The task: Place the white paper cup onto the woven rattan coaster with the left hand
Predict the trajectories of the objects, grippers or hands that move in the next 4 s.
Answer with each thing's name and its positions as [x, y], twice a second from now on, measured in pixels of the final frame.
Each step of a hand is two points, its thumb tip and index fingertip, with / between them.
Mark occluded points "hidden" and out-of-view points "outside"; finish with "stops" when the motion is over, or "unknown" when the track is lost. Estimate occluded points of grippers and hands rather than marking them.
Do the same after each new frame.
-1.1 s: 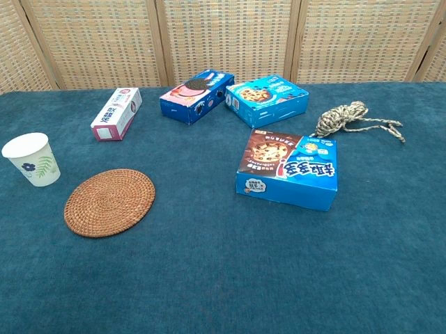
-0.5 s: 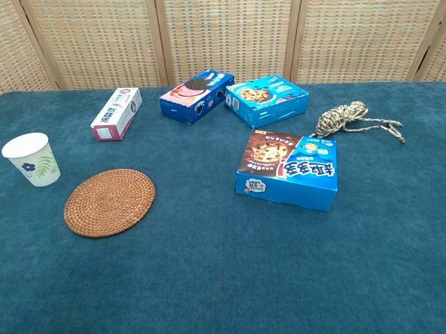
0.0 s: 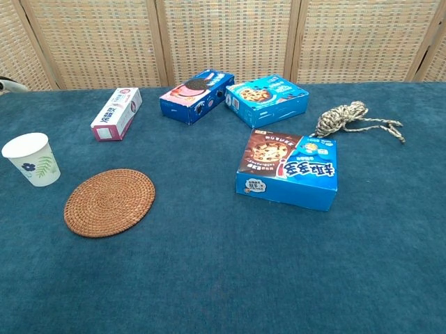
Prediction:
white paper cup with floral print: [33, 159] [33, 159] [33, 156] [39, 144] [71, 152] [90, 167] [101, 176] [108, 181] [108, 181]
left robot hand: [0, 157]/[29, 90] [19, 167]/[56, 106] [27, 169]/[55, 135] [34, 157]/[60, 122] [62, 167]/[95, 129] [82, 182]/[115, 145] [89, 191]/[126, 149] [77, 189]/[128, 124] [35, 172]/[88, 103]

